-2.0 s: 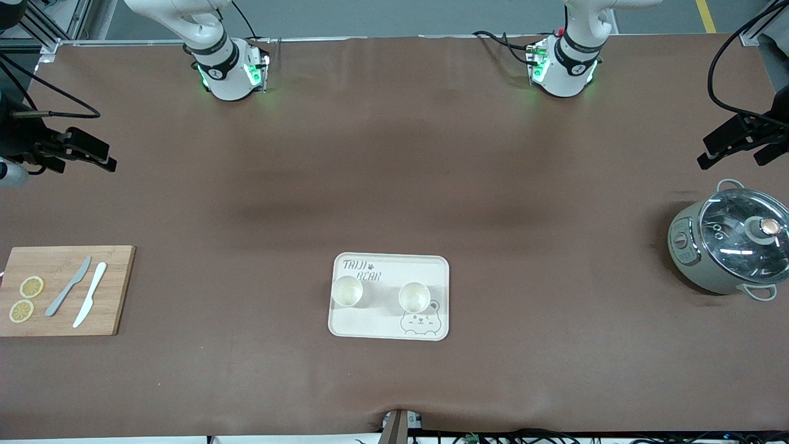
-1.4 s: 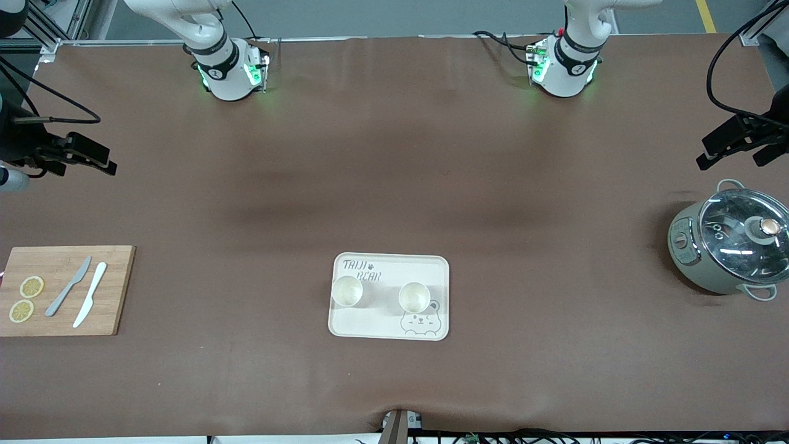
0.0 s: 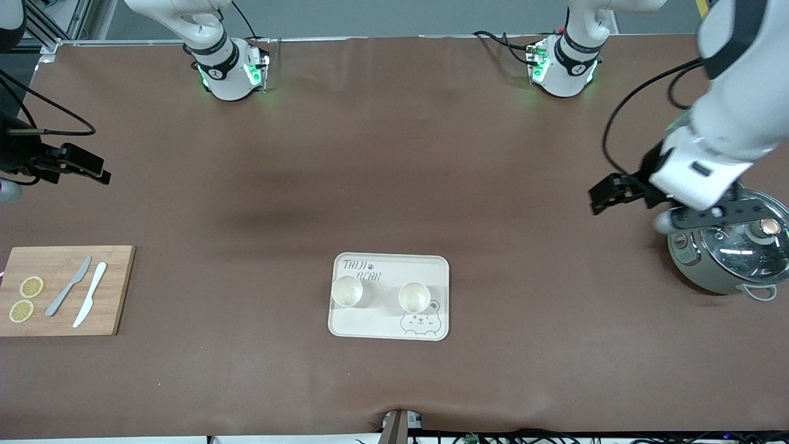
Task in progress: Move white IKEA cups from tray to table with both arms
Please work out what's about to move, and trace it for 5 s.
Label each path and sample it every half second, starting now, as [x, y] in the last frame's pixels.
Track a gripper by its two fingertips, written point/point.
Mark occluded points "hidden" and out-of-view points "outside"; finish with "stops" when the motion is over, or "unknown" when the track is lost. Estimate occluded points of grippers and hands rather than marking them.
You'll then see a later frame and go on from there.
robot's left gripper: [594, 210]/[644, 205] [511, 227]/[557, 221] [455, 252]/[499, 250] [438, 267]/[479, 267] [427, 279]/[465, 279] [432, 294]/[470, 295] [421, 297]/[457, 299] [417, 301]/[453, 303] stops
robot's right gripper: [61, 180]/[108, 180] [65, 192]/[112, 193] [84, 207]/[127, 209] [94, 215]/[135, 218] [116, 224]/[155, 228] [154, 238]/[188, 248] [174, 248]/[206, 262] [199, 245]/[229, 261] [217, 244]/[246, 262] [243, 246]/[270, 267] [262, 243]/[287, 267]

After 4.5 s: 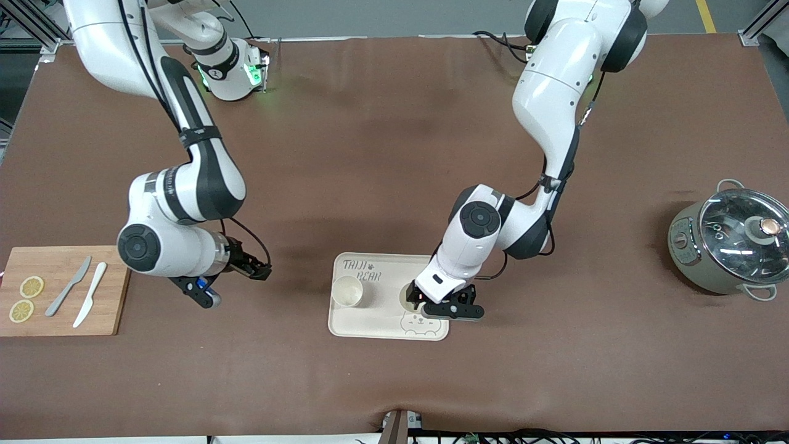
robot's left gripper: [416, 306]/[451, 309] [415, 305]/[450, 307] [412, 301]/[446, 304] [414, 302]/[449, 305] [415, 301]/[449, 304] [416, 301]/[450, 304] [419, 303]/[444, 305] [422, 305]/[439, 306] [428, 306]/[431, 306] [428, 306]/[430, 306] [436, 299]/[437, 299]
robot's right gripper: [241, 246]/[268, 267] [258, 243]/[283, 267] [279, 244]/[302, 269] [296, 250]/[316, 277] [310, 254]/[329, 281] [319, 252]/[337, 279] [327, 259]/[342, 287] [339, 269]/[349, 288] [343, 279]/[344, 280] stops

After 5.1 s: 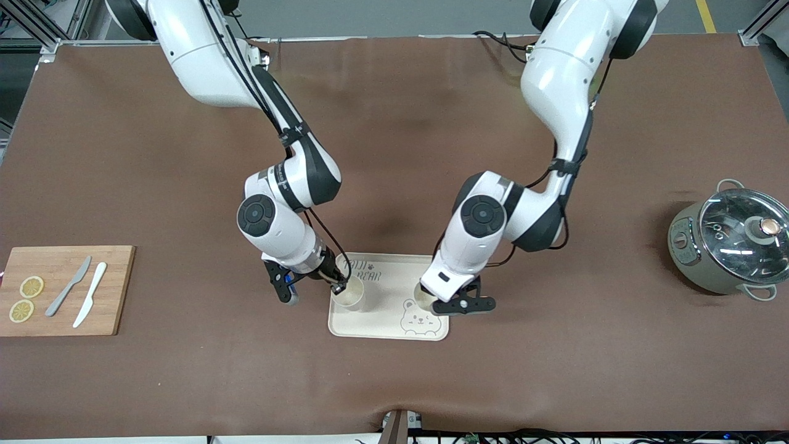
white cup: [349, 292] [315, 282] [272, 274] [230, 264] [199, 253] [176, 245] [170, 241] stops
white cup: [428, 295] [503, 290] [577, 293] [607, 302] [588, 306] [586, 301] [579, 300] stops
robot's left gripper: [441, 297]/[443, 297] [508, 288]/[510, 288] [616, 297]/[618, 296] [620, 306]/[622, 306] [601, 307]/[602, 307] [599, 304]/[601, 304] [589, 304]/[591, 304] [586, 305]/[593, 305] [580, 310]/[612, 309] [596, 308]/[636, 306] [616, 278]/[661, 275]
robot's right gripper: [343, 281]/[344, 282] [308, 273]/[309, 274] [264, 266]/[264, 267] [214, 260]/[215, 260] [182, 249]/[183, 249] [160, 244]/[161, 244] [153, 238]/[154, 238] [155, 238]/[156, 238] [149, 238]/[161, 238] [132, 241]/[163, 243] [125, 243]/[156, 244]

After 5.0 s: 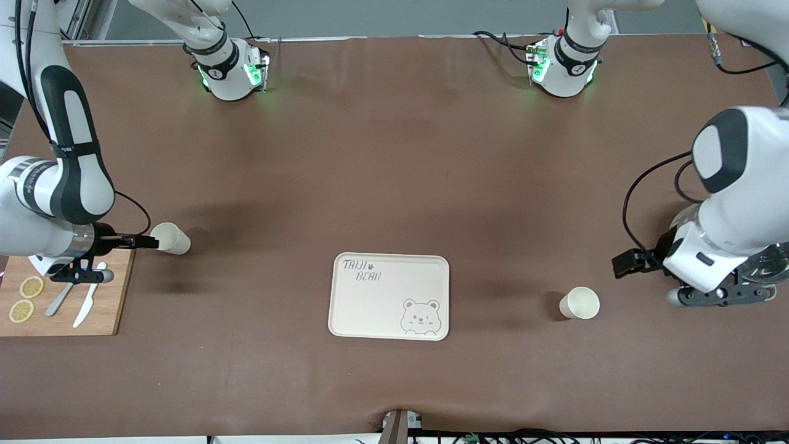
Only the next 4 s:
robot's left gripper: [617, 276]/[662, 274] [653, 236]/[705, 234] [671, 188]/[726, 184] [663, 190]/[716, 186] stops
robot's right gripper: [125, 243]/[156, 244] [110, 257]/[144, 257] [93, 253]/[131, 250] [77, 246]/[120, 239] [62, 230]/[110, 220] [51, 207]/[100, 199] [44, 174]/[93, 170] [43, 165]/[93, 161] [38, 163]/[90, 159]

